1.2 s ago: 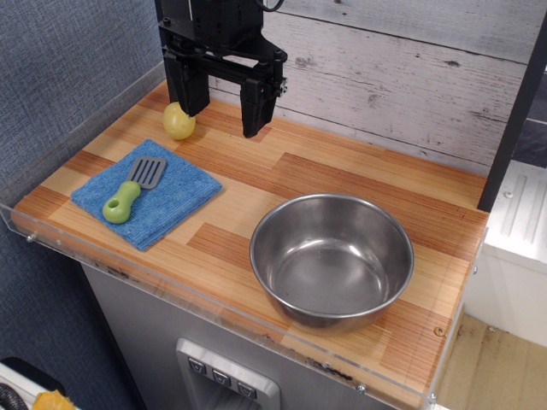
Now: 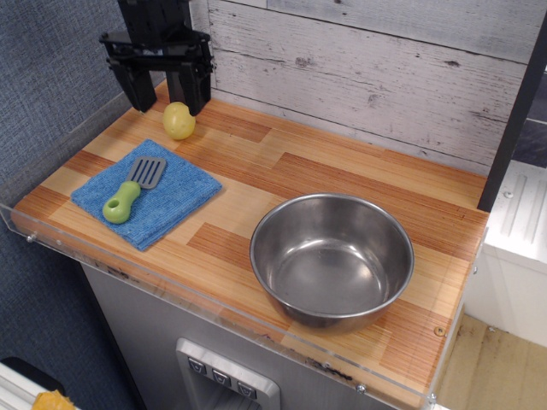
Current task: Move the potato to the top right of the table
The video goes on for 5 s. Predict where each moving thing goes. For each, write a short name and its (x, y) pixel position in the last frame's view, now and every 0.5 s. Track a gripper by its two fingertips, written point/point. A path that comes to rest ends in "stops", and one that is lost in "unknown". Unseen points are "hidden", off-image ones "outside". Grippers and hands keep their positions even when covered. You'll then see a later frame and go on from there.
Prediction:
yellow potato: (179, 121) (179, 121) (172, 120) (171, 121) (233, 108) (310, 92) (371, 102) (401, 155) (417, 187) (414, 185) (409, 182)
black robot gripper: (144, 109)/(196, 113) (135, 119)/(186, 122) (142, 131)/(191, 135) (152, 137)/(193, 140) (213, 126)/(257, 128) (287, 112)/(337, 114) (344, 123)/(399, 127) (372, 173)/(427, 181) (387, 204)/(444, 213) (378, 166)/(443, 174) (365, 104)/(437, 108)

